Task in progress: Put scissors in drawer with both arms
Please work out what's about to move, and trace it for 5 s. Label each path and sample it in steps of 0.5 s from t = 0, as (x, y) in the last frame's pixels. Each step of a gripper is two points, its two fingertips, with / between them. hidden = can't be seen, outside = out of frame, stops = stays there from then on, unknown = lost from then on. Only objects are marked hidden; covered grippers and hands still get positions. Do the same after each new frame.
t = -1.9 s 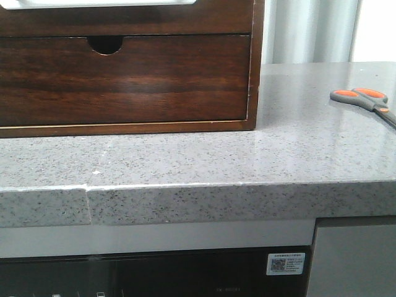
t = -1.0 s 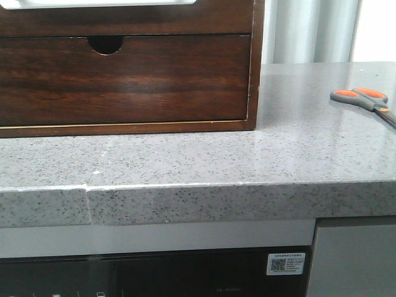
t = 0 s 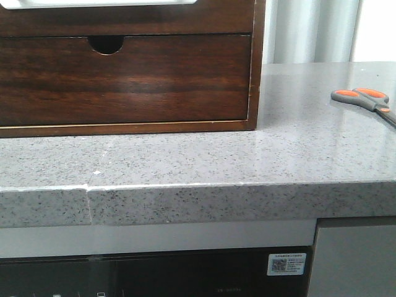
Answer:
left gripper: outside outside outside outside outside outside outside outside (45, 6)/(47, 0) (61, 6)/(60, 0) (65, 6)/(64, 0)

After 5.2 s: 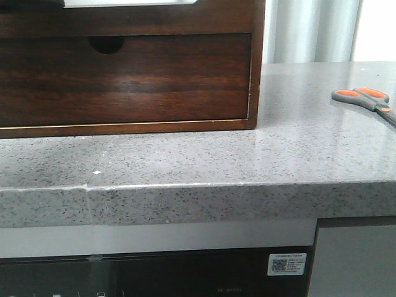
wooden drawer with white handle: (127, 17) (128, 19) (134, 20) (137, 22) (138, 25) stops
left gripper: (64, 6)/(62, 0) (42, 7)/(41, 0) (22, 6)/(20, 0) outside outside outside outside outside outside outside outside

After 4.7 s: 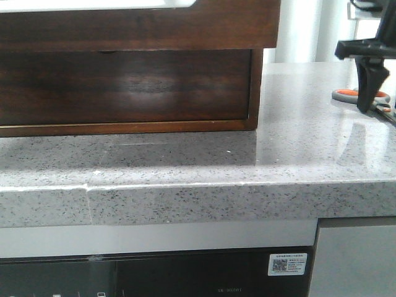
grey and orange scissors: (369, 103) (364, 103) (363, 71) (364, 28) hidden hidden hidden hidden hidden hidden hidden
right gripper: (363, 111)/(395, 110) (371, 115)/(390, 113) (378, 85)/(390, 85) (382, 43)/(394, 46) outside outside outside outside outside outside outside

